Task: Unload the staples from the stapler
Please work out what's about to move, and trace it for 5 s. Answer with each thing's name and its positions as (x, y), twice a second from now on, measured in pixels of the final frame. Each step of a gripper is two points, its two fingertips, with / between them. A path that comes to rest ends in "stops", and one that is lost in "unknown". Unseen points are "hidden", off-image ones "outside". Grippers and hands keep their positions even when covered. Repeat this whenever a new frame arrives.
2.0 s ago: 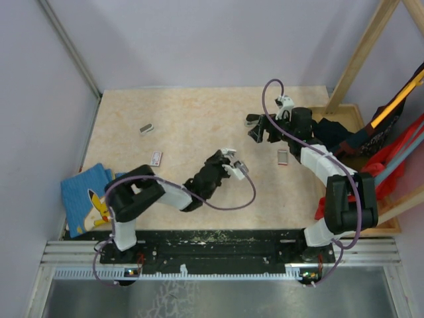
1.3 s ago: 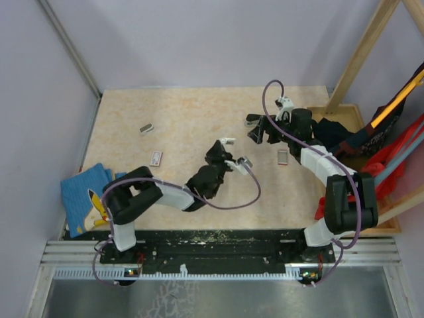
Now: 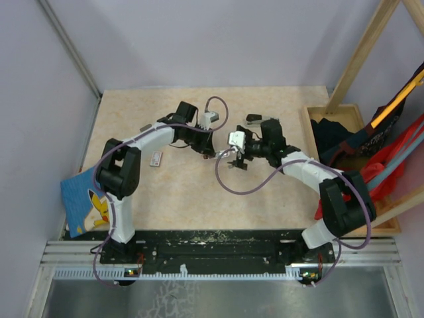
small pink and white stapler: (217, 155) (216, 156) (216, 156) (215, 157) (211, 149) (198, 134) (191, 129) (186, 127) stops
robot's left gripper: (213, 154)/(215, 155) (214, 156)/(215, 157) (214, 158)/(215, 158) (213, 159)/(215, 160) (196, 141)/(205, 146) (150, 133)/(162, 136) (145, 143)/(156, 148) (146, 145)/(157, 151) stops
robot's right gripper: (228, 161)/(231, 138) (221, 164)/(219, 147) (218, 162)/(217, 153) (217, 163)/(216, 157) (214, 158)/(214, 152) (200, 137)/(200, 132) (189, 131)/(190, 127) (184, 131)/(185, 126) (183, 130)/(183, 123) stops

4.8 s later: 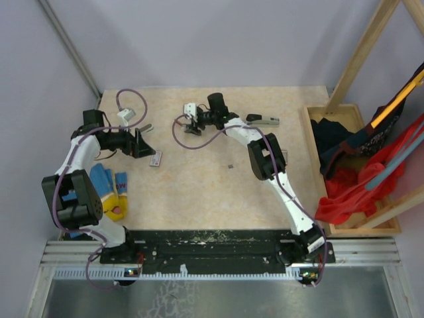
small pink and white stapler: (184, 126) (184, 125) (184, 125) (185, 124) (188, 123) (191, 123) stops
robot's left gripper: (145, 146)/(155, 151) (144, 147)/(154, 152) (143, 145)/(153, 151) (142, 145)/(153, 150) (142, 145)/(153, 150) (142, 145)/(152, 150) (141, 144)/(152, 150) (141, 144)/(151, 149) (140, 144)/(151, 149) (137, 135)/(148, 140) (136, 121)/(148, 128)
robot's right gripper: (184, 132)/(184, 119) (185, 133)/(184, 123) (185, 130)/(185, 125) (187, 130)/(187, 125) (190, 130)/(190, 125) (194, 129)/(194, 124) (196, 129)/(196, 121) (196, 130)/(196, 124) (196, 131)/(196, 123) (197, 134)/(198, 120) (205, 124)/(210, 106)

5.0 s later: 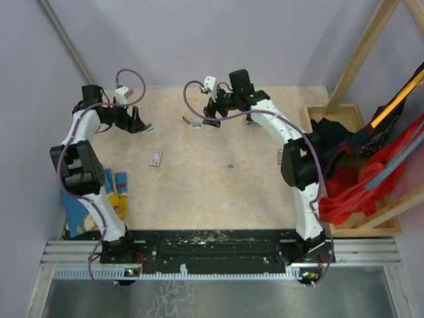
small grey and white stapler: (146, 129) (146, 129) (146, 128) (147, 127) (155, 132) (179, 143) (204, 165) (211, 176) (215, 182) stops
robot's left gripper: (135, 121)/(147, 128) (140, 122)/(151, 133) (140, 124)/(148, 133) (144, 129)/(147, 133) (153, 134)/(155, 137) (179, 145)/(179, 147) (204, 173)/(204, 174) (210, 184)/(209, 185) (212, 185)/(212, 186) stops
robot's right gripper: (203, 123)/(209, 105) (221, 147)/(228, 131) (222, 153)/(229, 136) (222, 157)/(228, 140) (225, 163)/(228, 144) (224, 170)/(222, 149) (223, 174)/(221, 156) (221, 172)/(219, 161) (220, 178)/(217, 171) stops

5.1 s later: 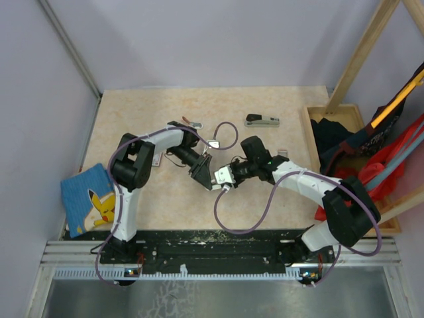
small grey and white stapler: (215, 184) (215, 185) (210, 185) (204, 179) (201, 164) (201, 156) (202, 156) hidden hidden hidden hidden
robot's left gripper: (213, 188)/(212, 189) (212, 188)/(212, 189) (211, 187)/(211, 188) (198, 156)/(199, 162) (180, 133)/(190, 146) (188, 133)/(196, 155) (203, 151)/(203, 170) (209, 154)/(208, 171) (210, 155)/(209, 169) (212, 157)/(212, 165) (211, 157)/(211, 162)
robot's right gripper: (219, 179)/(217, 174) (218, 180)/(216, 175) (215, 179)/(215, 178) (210, 176)/(210, 175) (208, 159)/(209, 158) (206, 160)/(206, 159) (208, 158)/(208, 158) (211, 160)/(211, 160) stops

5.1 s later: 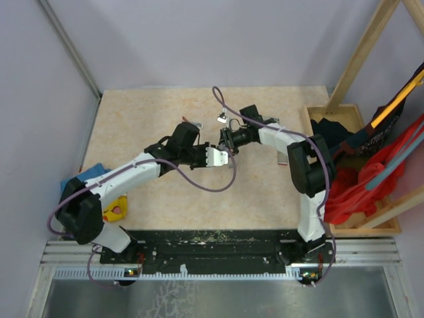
robot's left gripper: (210, 155)/(210, 160) (204, 151)/(205, 156) (193, 147)/(195, 152) (189, 145)/(191, 150) (178, 135)/(187, 152) (186, 114)/(196, 132) (201, 134)/(207, 149) (207, 145)/(210, 158) (209, 152)/(210, 161) stops
robot's right gripper: (212, 160)/(212, 160) (212, 157)/(212, 157) (214, 151)/(214, 151) (215, 149)/(216, 149) (221, 148)/(221, 148) (221, 154)/(221, 154) (218, 158)/(218, 158) stops

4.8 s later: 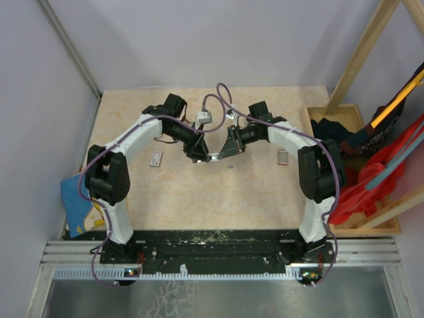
robot's left gripper: (209, 153)/(209, 160) (208, 156)/(209, 161) (208, 157)/(209, 160) (208, 156)/(209, 159) (205, 155)/(206, 159) (203, 152)/(205, 156) (210, 156)/(213, 161) (208, 158)/(210, 163) (214, 163)/(216, 168) (207, 160)/(210, 165) (202, 150)/(206, 154)
robot's right gripper: (218, 158)/(218, 157) (218, 158)/(218, 157) (218, 158)/(218, 158) (218, 158)/(219, 157) (223, 152)/(226, 150) (230, 143)/(235, 141) (247, 131)/(254, 131) stops

